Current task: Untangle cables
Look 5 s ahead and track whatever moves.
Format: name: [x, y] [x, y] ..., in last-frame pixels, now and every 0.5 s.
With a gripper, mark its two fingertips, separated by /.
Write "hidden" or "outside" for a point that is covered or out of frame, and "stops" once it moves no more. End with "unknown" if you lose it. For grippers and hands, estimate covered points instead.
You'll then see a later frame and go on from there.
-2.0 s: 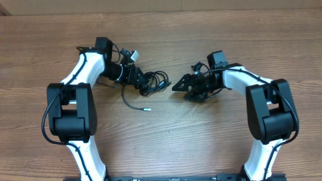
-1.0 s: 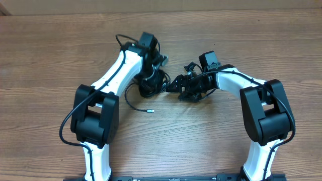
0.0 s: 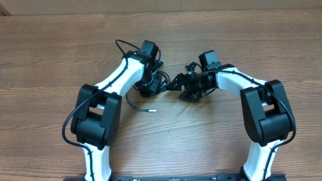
tangled black cables: [152, 87] [152, 86] [150, 89] [150, 89] [150, 89] [151, 89] [150, 90] [151, 84] [151, 74] [154, 75] [155, 75]
robot's left gripper: [148, 86]/[155, 89] [151, 87]/[151, 87] [151, 90]/[151, 90] [155, 74]/[155, 74] [146, 85]/[154, 85] [148, 86]/[157, 88] [154, 93]/[154, 93] [154, 83]/[155, 83] [151, 72]/[151, 72] [155, 71]/[155, 71] [155, 72]/[155, 72]
robot's right gripper: [168, 90]/[179, 97] [168, 90]/[180, 97] [169, 89]/[181, 96] [169, 89]/[182, 97] [170, 87]/[185, 96] [178, 83]/[193, 93] [178, 82]/[193, 93] [178, 83]/[192, 93] [175, 87]/[181, 91] [164, 82]/[169, 84] [164, 75]/[168, 79]

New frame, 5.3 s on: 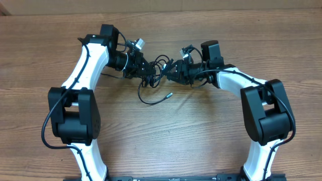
tangled black cables: [154, 75] [156, 76] [157, 77] [157, 84] [160, 86] [162, 87] [168, 88] [174, 89] [178, 89] stops
robot's left gripper: [155, 72]/[155, 72] [157, 72]/[157, 72] [157, 72]/[157, 72] [146, 77]/[146, 77] [135, 78]/[135, 78] [132, 79]/[135, 79] [128, 72]/[142, 70] [163, 80]/[170, 80] [163, 64]/[177, 61] [174, 82]/[188, 78] [178, 71]/[193, 64]
robot's right gripper: [163, 73]/[167, 77] [161, 72]/[162, 73] [161, 73]/[161, 74] [167, 82]/[167, 82] [180, 87]/[180, 87] [185, 89]/[185, 89] [191, 89]/[191, 89] stops

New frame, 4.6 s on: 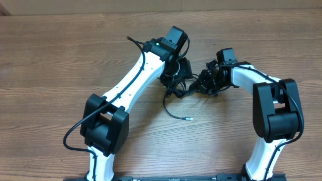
tangled black cables: [179, 89] [179, 88] [179, 88] [177, 90] [176, 91] [173, 91] [163, 91] [161, 87] [159, 83] [155, 82] [154, 82]
robot's left gripper: [175, 80]/[189, 76] [175, 72]/[190, 65] [178, 72]/[195, 64] [175, 86]/[193, 80] [172, 87]/[186, 83] [178, 85]/[178, 85] [156, 84]/[156, 84] [142, 81]/[142, 81] [131, 79]/[131, 79] [127, 80]/[127, 80] [125, 80]/[125, 80]
robot's right gripper: [192, 88]/[192, 88] [192, 88]/[192, 88] [192, 88]/[192, 88] [192, 88]/[192, 88] [192, 88]/[192, 88] [192, 88]/[192, 88] [187, 88]/[187, 88] [194, 82]/[194, 82] [196, 86]/[196, 86] [199, 90]/[199, 90] [199, 89]/[202, 92]

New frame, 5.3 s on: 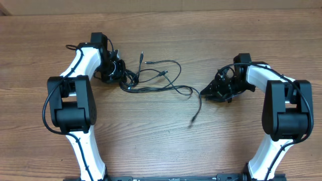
tangled black cables: [156, 81] [153, 79] [151, 77] stops
robot's right gripper: [202, 95]/[206, 98] [205, 86]/[220, 100] [211, 75]/[230, 87] [194, 77]/[214, 87] [190, 78]/[210, 87] [183, 88]/[203, 96] [196, 87]/[215, 98] [202, 84]/[208, 89] [187, 94]/[187, 94] [174, 87]/[174, 87] [170, 74]/[170, 74]

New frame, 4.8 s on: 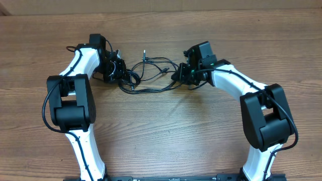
tangled black cables: [150, 77] [150, 77] [149, 77] [156, 76] [165, 77] [168, 80] [169, 82] [172, 85] [171, 87] [173, 85] [175, 84]
robot's left gripper: [129, 79]/[130, 79] [129, 79]/[130, 79] [129, 79]/[130, 79] [130, 79]/[131, 78] [132, 79]/[133, 78] [132, 79]/[133, 78] [136, 79]/[136, 79] [146, 80]/[146, 80] [147, 83]/[147, 83] [148, 80]/[148, 80] [150, 79]/[150, 79]
robot's right gripper: [172, 78]/[172, 78] [170, 73]/[170, 73] [176, 75]/[176, 75] [196, 81]/[196, 81] [218, 88]/[218, 88] [221, 90]/[221, 90] [199, 75]/[206, 81] [180, 75]/[192, 80] [169, 79]/[178, 80] [155, 83]/[164, 83] [150, 76]/[161, 76]

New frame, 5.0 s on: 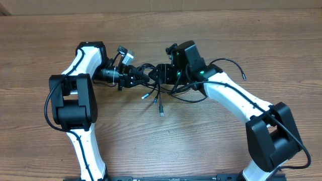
tangled black cables: [175, 84] [175, 83] [175, 83] [176, 82] [181, 80] [181, 80] [181, 80] [179, 82] [177, 86] [176, 88] [176, 90]
robot's left gripper: [150, 79]/[150, 79] [150, 78]/[150, 78] [150, 78]/[150, 78] [147, 77]/[147, 77] [138, 70]/[138, 72] [142, 68]/[142, 70] [137, 79]/[143, 78] [133, 78]/[142, 77] [131, 78]/[142, 76] [131, 77]/[144, 75] [136, 77]/[150, 76]
robot's right gripper: [150, 76]/[161, 76] [151, 75]/[163, 77] [154, 77]/[165, 80] [163, 81]/[173, 84] [176, 78]/[187, 83] [168, 70]/[183, 76] [168, 72]/[182, 78] [156, 81]/[169, 85] [148, 95]/[161, 99] [146, 95]/[161, 99] [158, 89]/[171, 94]

